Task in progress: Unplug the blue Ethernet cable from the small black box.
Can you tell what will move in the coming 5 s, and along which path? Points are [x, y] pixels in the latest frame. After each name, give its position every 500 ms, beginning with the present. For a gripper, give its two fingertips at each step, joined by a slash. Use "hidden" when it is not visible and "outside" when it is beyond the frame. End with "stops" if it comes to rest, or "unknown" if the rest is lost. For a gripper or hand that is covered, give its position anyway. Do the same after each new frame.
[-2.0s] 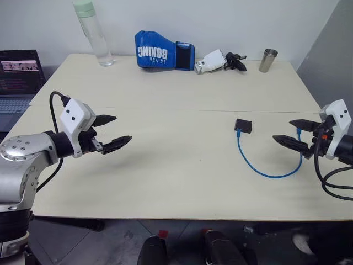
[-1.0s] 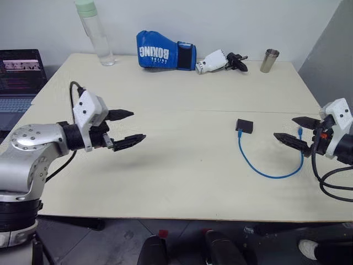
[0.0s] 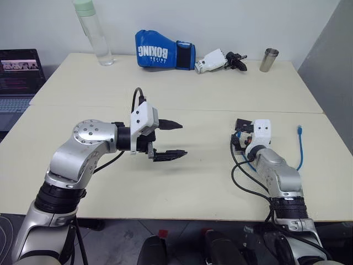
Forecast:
small black box: [243, 126] [242, 125] [231, 119] [185, 118] [169, 127] [168, 126] [168, 127] [168, 130] [171, 133] stops
blue Ethernet cable: [270, 155] [269, 154] [269, 152] [250, 139] [239, 142] [238, 141] [238, 142] [235, 143] [233, 145] stops
left gripper: [183, 127]/[187, 152] [181, 126]/[186, 152] [176, 120]/[184, 144] [165, 115]/[174, 129] [168, 115]/[175, 127] [170, 119]/[173, 127] [171, 122]/[174, 129] [170, 125]/[172, 132] [172, 128]/[174, 137] stops
right gripper: [249, 128]/[232, 135] [244, 131]/[235, 133] [234, 129]/[230, 131] [200, 120]/[201, 125] [185, 127]/[186, 132] [184, 125]/[186, 131] [186, 119]/[186, 135] [186, 131]/[185, 146] [185, 129]/[181, 140] [183, 131]/[180, 141] [182, 134]/[180, 143]

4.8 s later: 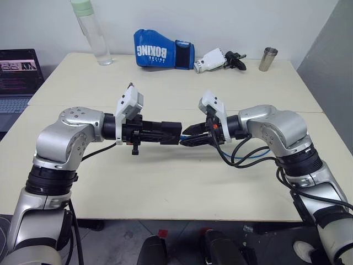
small black box: [171, 133] [171, 134] [171, 139] [172, 142] [164, 135] [168, 138] stops
left gripper: [172, 128]/[174, 137] [172, 129]/[174, 137] [173, 134]/[175, 143] [173, 137]/[175, 147] [165, 131]/[168, 140] [170, 134]/[171, 143] stops
right gripper: [182, 133]/[180, 143] [183, 136]/[180, 143] [184, 140]/[182, 147] [186, 144]/[184, 151] [202, 142]/[200, 153] [190, 134]/[186, 150] [183, 133]/[179, 150] [180, 134]/[178, 147] stops

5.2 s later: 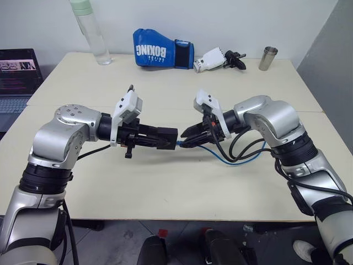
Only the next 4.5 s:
small black box: [167, 139] [168, 138] [167, 138] [166, 139] [163, 138] [159, 131] [148, 125] [132, 124] [123, 123] [123, 123]
blue Ethernet cable: [227, 147] [227, 147] [227, 147] [234, 149] [253, 148] [267, 144] [269, 144] stops
left gripper: [168, 133]/[170, 143] [169, 133]/[171, 143] [169, 133]/[171, 143] [167, 133]/[169, 143] [165, 133]/[167, 142] [161, 127]/[163, 135] [148, 121]/[153, 128] [129, 121]/[138, 126] [113, 122]/[132, 127] [107, 123]/[128, 131]
right gripper: [180, 136]/[179, 146] [178, 137]/[176, 146] [178, 139]/[176, 146] [187, 141]/[185, 147] [213, 139]/[211, 143] [231, 125]/[225, 133] [221, 116]/[209, 131] [197, 117]/[186, 134] [184, 118]/[174, 137] [188, 120]/[178, 140]

